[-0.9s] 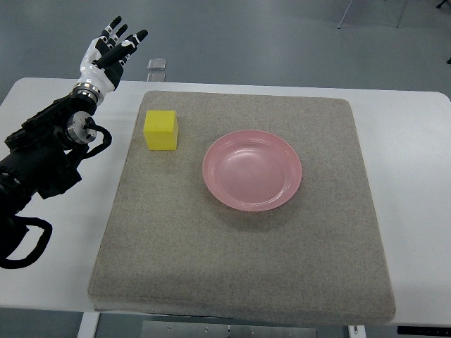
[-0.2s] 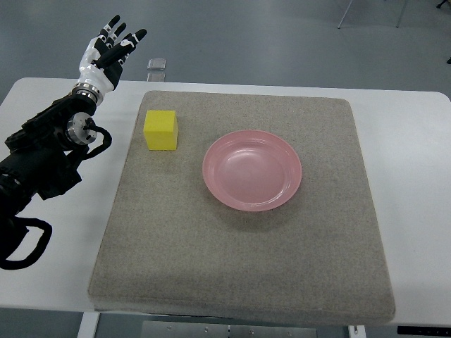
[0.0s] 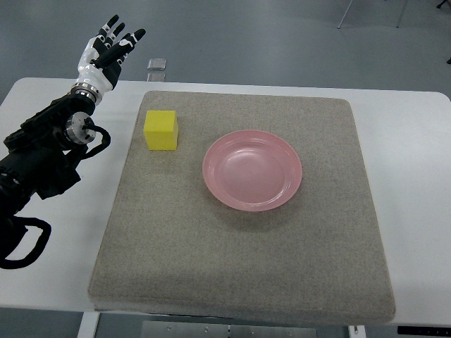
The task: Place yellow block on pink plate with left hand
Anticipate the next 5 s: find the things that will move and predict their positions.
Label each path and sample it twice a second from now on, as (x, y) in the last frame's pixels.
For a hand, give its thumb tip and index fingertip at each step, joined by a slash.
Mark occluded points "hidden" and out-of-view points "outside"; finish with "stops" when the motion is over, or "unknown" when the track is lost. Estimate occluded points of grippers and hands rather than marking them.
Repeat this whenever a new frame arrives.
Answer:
yellow block: (161, 130) (161, 130) (161, 130) (161, 130) (161, 130) (161, 130) (160, 131) (159, 131) (159, 130) (192, 118) (238, 131)
black and white robot hand: (144, 31)/(116, 16) (151, 22)/(124, 5) (177, 25)/(157, 1) (168, 64)/(166, 34) (158, 103)/(174, 68) (151, 136)/(181, 98) (154, 140)/(182, 108) (157, 144)/(182, 118) (160, 141)/(178, 124) (193, 128)/(208, 114) (238, 142)/(255, 128)

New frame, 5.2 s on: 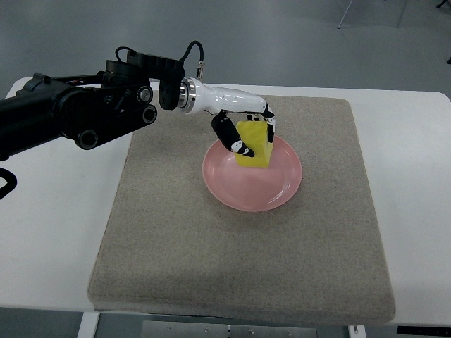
yellow block: (254, 144) (252, 150) (249, 157) (246, 160) (242, 157) stops
black and white robot hand: (253, 155)/(271, 142) (248, 160)/(274, 139) (242, 164)/(277, 136) (223, 151)/(257, 115) (184, 110)/(201, 66) (169, 85)/(174, 51) (159, 65)/(153, 44) (150, 44)/(133, 37) (147, 39)/(129, 33) (147, 37)/(129, 30) (146, 35)/(129, 27)

